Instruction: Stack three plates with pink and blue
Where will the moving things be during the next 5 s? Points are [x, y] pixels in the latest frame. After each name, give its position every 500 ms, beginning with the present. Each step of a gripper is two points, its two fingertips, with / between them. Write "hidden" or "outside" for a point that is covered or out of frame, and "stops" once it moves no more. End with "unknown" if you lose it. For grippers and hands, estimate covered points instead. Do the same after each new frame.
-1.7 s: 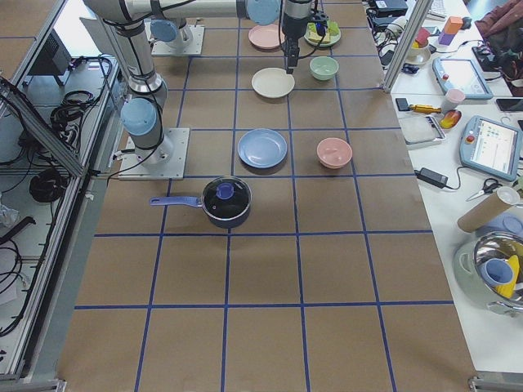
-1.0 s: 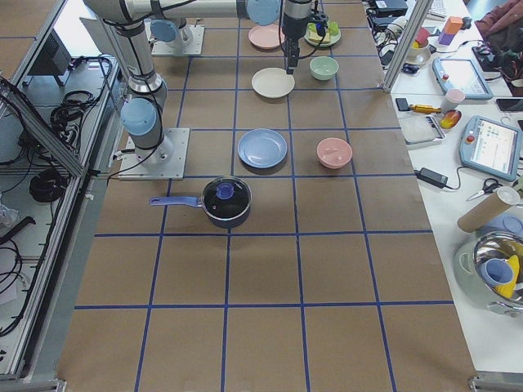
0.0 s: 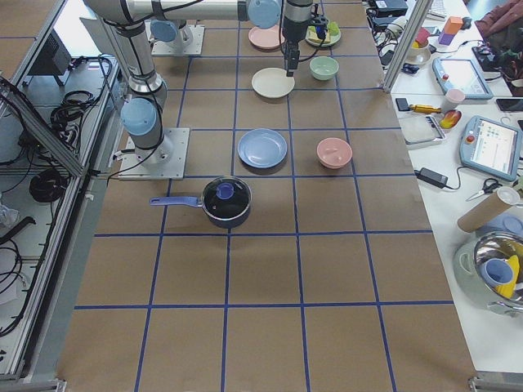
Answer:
robot's left gripper: outside outside outside outside outside [267, 6]/[270, 17] [264, 28]/[267, 39] [267, 36]/[269, 48] [268, 44]/[268, 48] [268, 46]/[268, 47] [273, 45]/[273, 46]
robot's right gripper: [287, 60]/[289, 76] [287, 61]/[289, 77] [288, 61]/[290, 77] [288, 62]/[291, 78] [290, 78]/[291, 95] [287, 106]/[289, 124] [279, 132]/[283, 150] [271, 142]/[276, 160] [268, 151]/[273, 170] [264, 156]/[265, 173] [260, 158]/[261, 171]

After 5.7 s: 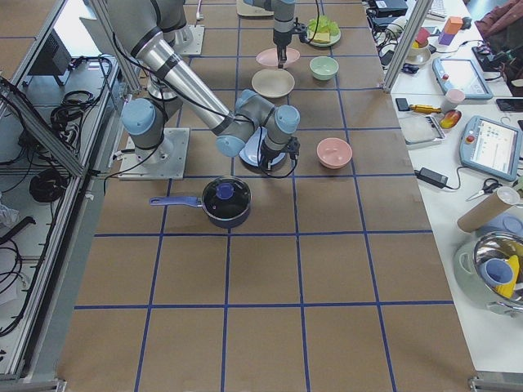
pink plate: [278, 57] [275, 74] [273, 81] stops
blue plate: [262, 148] [262, 148] [266, 146] [273, 138] [279, 125] [284, 109] [286, 96] [286, 87] [283, 79] [281, 72] [279, 74]
robot's left gripper: [281, 62]/[281, 63] [279, 81]/[279, 82] [278, 82]/[278, 86] [289, 46]/[291, 58] [291, 1]/[295, 11] outside outside stops
robot's right gripper: [261, 163]/[261, 168] [262, 166]/[262, 166] [267, 165]/[267, 165] [271, 157]/[271, 158] [275, 142]/[275, 143] [279, 121]/[279, 121] [281, 103]/[280, 104] [278, 90]/[278, 90] [274, 84]/[274, 85] stops

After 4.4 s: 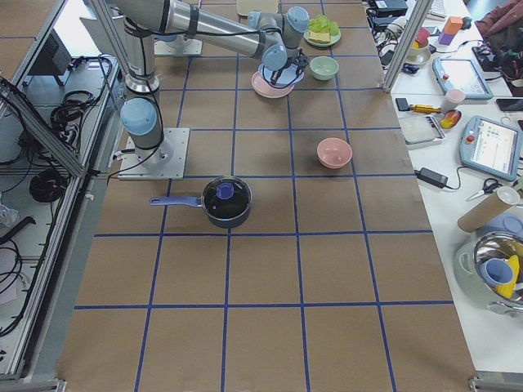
blue plate: [281, 72] [279, 74] [278, 75] [278, 75] [278, 75] [278, 75] [277, 76] [275, 78] stops
robot's right gripper: [272, 82]/[272, 82] [270, 85]/[270, 85] [270, 86]/[270, 86] [269, 86]/[269, 86] [270, 85]/[270, 85] [270, 85]/[269, 85] [269, 86]/[269, 87] [267, 87]/[267, 88] [272, 84]/[268, 90] [282, 77]/[276, 87] [293, 74]/[290, 85]

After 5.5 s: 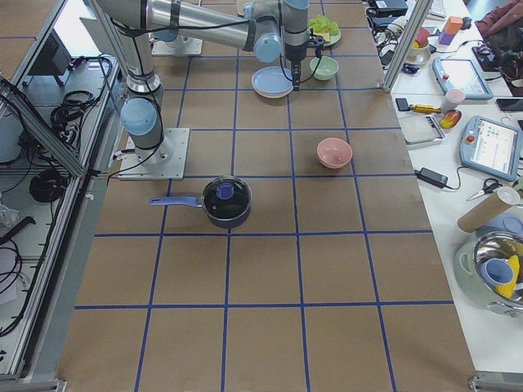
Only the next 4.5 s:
robot's right gripper: [296, 77]/[296, 90] [289, 67]/[289, 81] [281, 55]/[282, 71] stops

